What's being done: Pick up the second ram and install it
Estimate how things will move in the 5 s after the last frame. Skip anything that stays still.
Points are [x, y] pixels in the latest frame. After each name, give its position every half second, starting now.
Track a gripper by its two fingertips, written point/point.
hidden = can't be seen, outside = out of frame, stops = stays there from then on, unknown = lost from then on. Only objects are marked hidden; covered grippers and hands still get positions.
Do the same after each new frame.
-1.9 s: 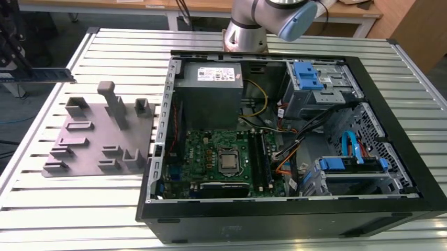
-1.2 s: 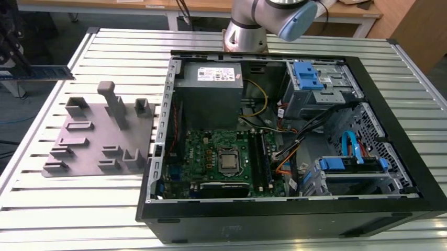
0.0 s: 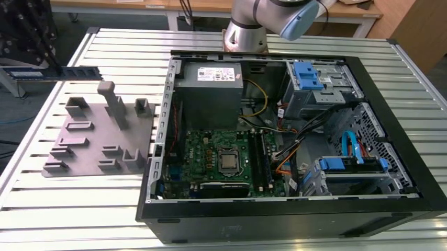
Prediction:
blue RAM stick: [52, 74] [68, 74] [84, 75] [99, 75] [113, 75] [127, 75] [142, 76] [157, 76] [172, 76] [186, 77] [200, 78]
gripper: [53, 74]/[52, 76] [68, 74]/[68, 76] [84, 75]/[83, 77] [99, 75]/[99, 77] [114, 76]/[114, 77] [129, 76]/[129, 78] [144, 77]/[144, 78] [159, 77]/[158, 79] [173, 77]/[173, 79] [188, 78]/[187, 79] [202, 78]/[202, 80]

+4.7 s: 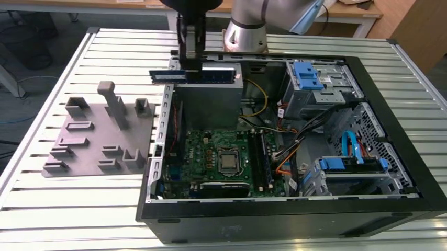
blue RAM stick: [192, 77] [205, 79] [218, 80] [223, 85] [225, 89] [227, 94] [230, 99] [230, 102] [230, 105] [230, 108] [230, 111]
gripper: [193, 78]/[193, 79] [207, 78]/[207, 80] [218, 80]/[218, 81] [227, 84]/[227, 85] [232, 88]/[232, 90] [232, 93]/[232, 95] [231, 99]/[231, 100] [231, 103]/[231, 104] [231, 106]/[231, 108] [230, 109]/[231, 110] [230, 111]/[230, 113]

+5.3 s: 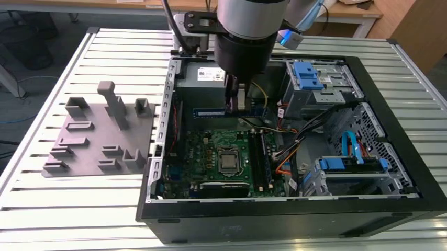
blue RAM stick: [229, 113] [229, 116] [228, 117] [228, 118] [228, 119] [228, 120] [228, 122] [228, 124] [228, 125] [227, 127] [227, 129]
gripper: [230, 113]/[230, 115] [230, 116]/[230, 117] [229, 118]/[230, 120] [229, 119]/[229, 120] [229, 119]/[229, 121] [229, 120]/[229, 122] [229, 122]/[229, 124] [229, 124]/[229, 126] [229, 125]/[229, 127] stops

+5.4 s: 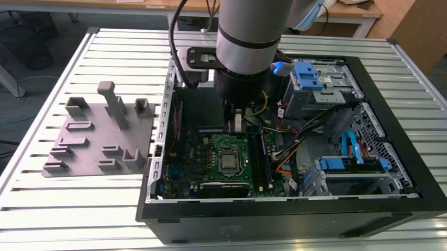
blue RAM stick: [227, 130] [230, 133] [237, 134] [247, 135] [248, 138] [248, 142] stops
gripper: [228, 130]/[228, 131] [228, 133]/[228, 134] [237, 134]/[237, 136] [245, 135]/[245, 136] [246, 137]/[246, 138] [246, 143]/[247, 145] stops

